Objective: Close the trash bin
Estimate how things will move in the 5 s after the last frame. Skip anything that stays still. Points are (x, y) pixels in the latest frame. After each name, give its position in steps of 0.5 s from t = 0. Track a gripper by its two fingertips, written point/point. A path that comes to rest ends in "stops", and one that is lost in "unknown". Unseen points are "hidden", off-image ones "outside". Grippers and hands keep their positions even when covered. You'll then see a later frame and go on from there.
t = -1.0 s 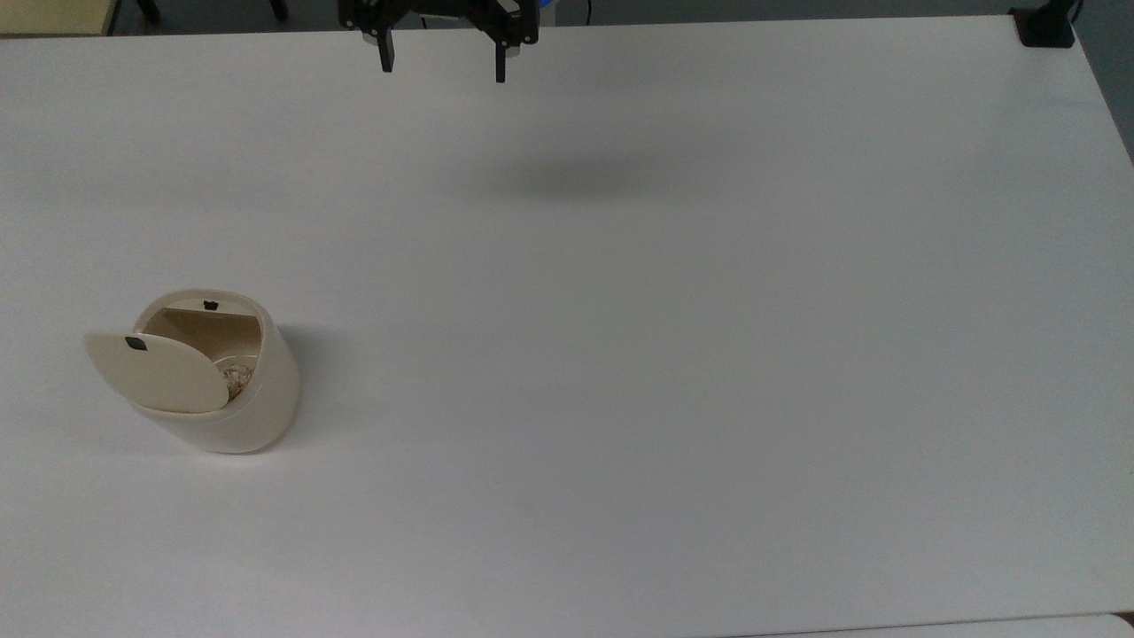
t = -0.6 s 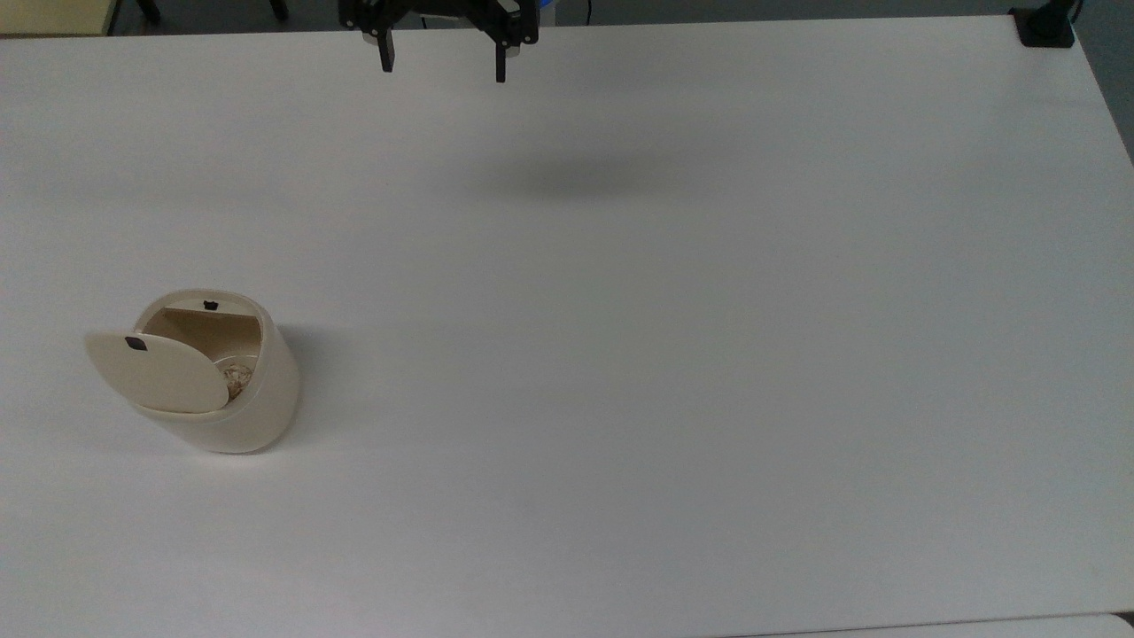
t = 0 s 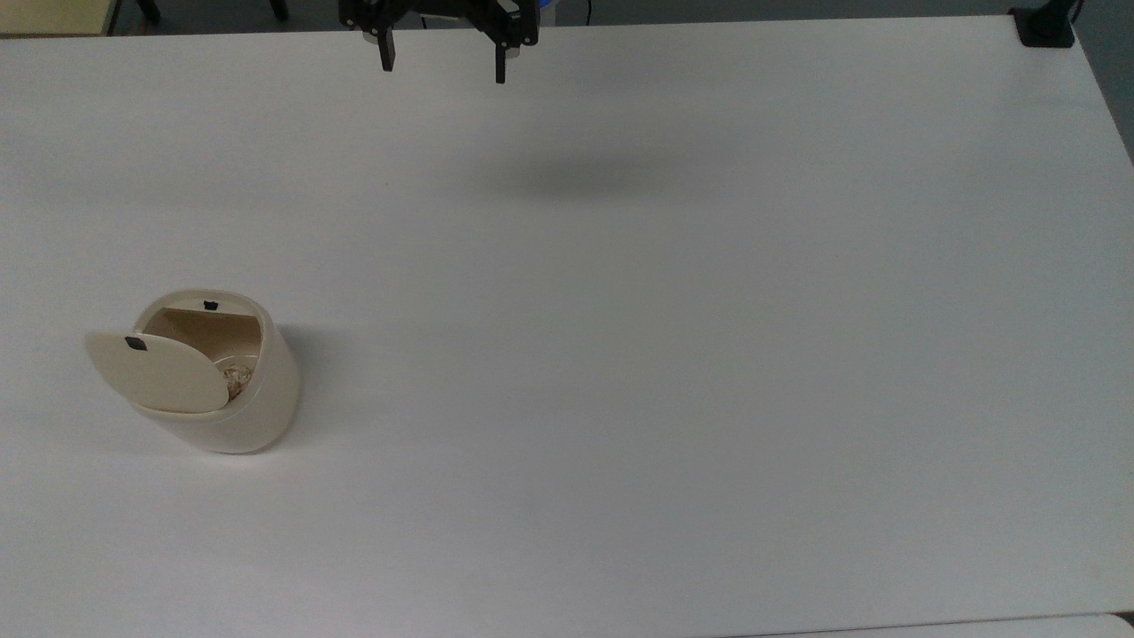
cream trash bin lid: (158, 372) (158, 372) (158, 372) (158, 372) (158, 372) (158, 372) (158, 372) (158, 372) (160, 369) (169, 358) (185, 353)
gripper: (393, 66)/(496, 77) (396, 60)/(494, 84) (383, 60)/(456, 104) (281, 162)/(321, 209) (132, 272)/(132, 274) (116, 333)/(116, 334) (118, 352)/(118, 353) (127, 362)/(127, 363) (125, 357)/(125, 358) (145, 329)/(145, 330) (181, 326)/(181, 327)

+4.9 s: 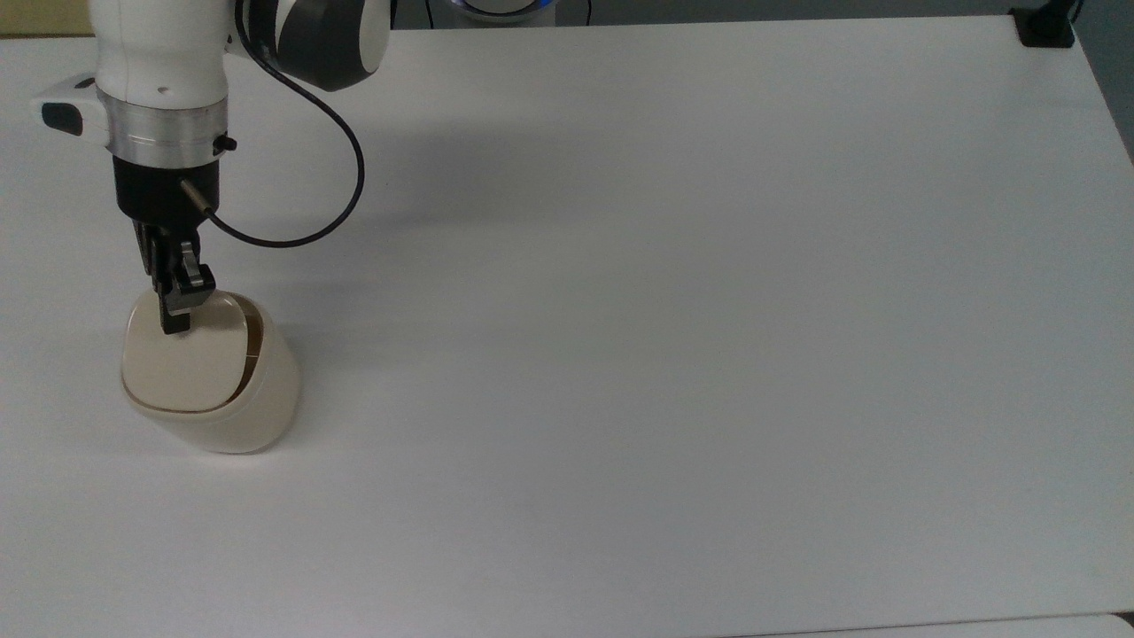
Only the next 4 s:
gripper: (177, 326)/(177, 327) (199, 324)/(199, 325) (203, 324)/(204, 324) (197, 310)/(197, 311) (229, 209)/(229, 210) (390, 103)/(402, 110) (437, 31)/(523, 59) (414, 46)/(513, 56) (408, 60)/(508, 63)

